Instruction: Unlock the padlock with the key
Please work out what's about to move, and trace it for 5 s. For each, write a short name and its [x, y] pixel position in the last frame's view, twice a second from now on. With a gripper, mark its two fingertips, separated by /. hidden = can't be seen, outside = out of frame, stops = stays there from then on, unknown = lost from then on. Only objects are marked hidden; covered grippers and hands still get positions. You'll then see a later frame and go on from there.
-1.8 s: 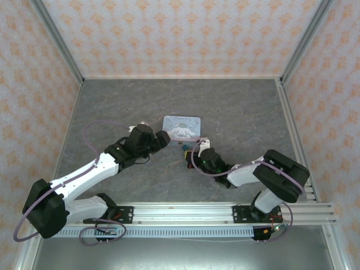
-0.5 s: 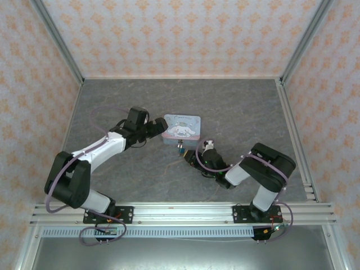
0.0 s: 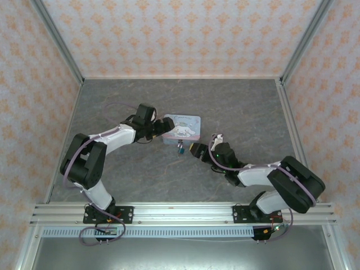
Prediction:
robot's left gripper: [158, 132]/[172, 126] [165, 135]/[173, 130] [169, 139]/[177, 135] stops
robot's right gripper: [192, 146]/[199, 149] [188, 147]/[197, 149] [188, 148]/[196, 149] [188, 150]/[195, 151] [184, 149]/[191, 149] [183, 148]/[188, 148] [185, 149]/[188, 149] [186, 149]/[188, 149] [187, 149]/[188, 149] [188, 149]/[188, 149] [191, 147]/[191, 147]

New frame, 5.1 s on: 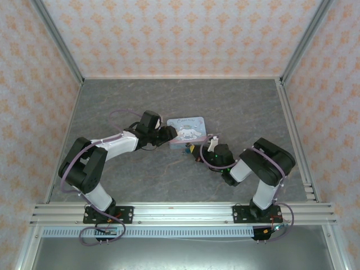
small teal padlock: [188, 150] [192, 148] [201, 148] [206, 166] [209, 177] stops
small metal key: [184, 153] [189, 151] [197, 151] [204, 170] [206, 181] [204, 181] [209, 181] [212, 181] stops
robot's left gripper: [168, 139]/[176, 135] [165, 138]/[175, 133] [151, 127]/[164, 122] [133, 132]/[148, 126] [130, 135]/[146, 129] [130, 135]/[146, 130] [130, 135]/[147, 130] [120, 125]/[140, 121] [106, 119]/[128, 115] [107, 126]/[127, 123] [105, 126]/[125, 122]
robot's right gripper: [192, 147]/[192, 147] [195, 145]/[195, 145] [205, 145]/[205, 145] [212, 161]/[212, 161] [211, 173]/[211, 173] [208, 171]/[208, 171] [206, 170]/[210, 171] [213, 147]/[225, 147] [233, 133]/[255, 135] [251, 131]/[271, 138] [248, 129]/[267, 136]

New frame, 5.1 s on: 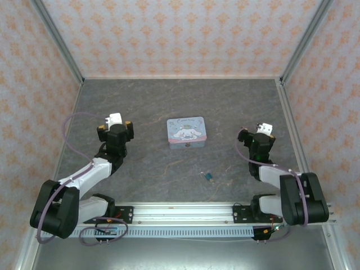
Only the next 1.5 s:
robot's right gripper: [247, 128]/[266, 134] [243, 128]/[262, 132] [244, 121]/[262, 126] [243, 122]/[262, 126]

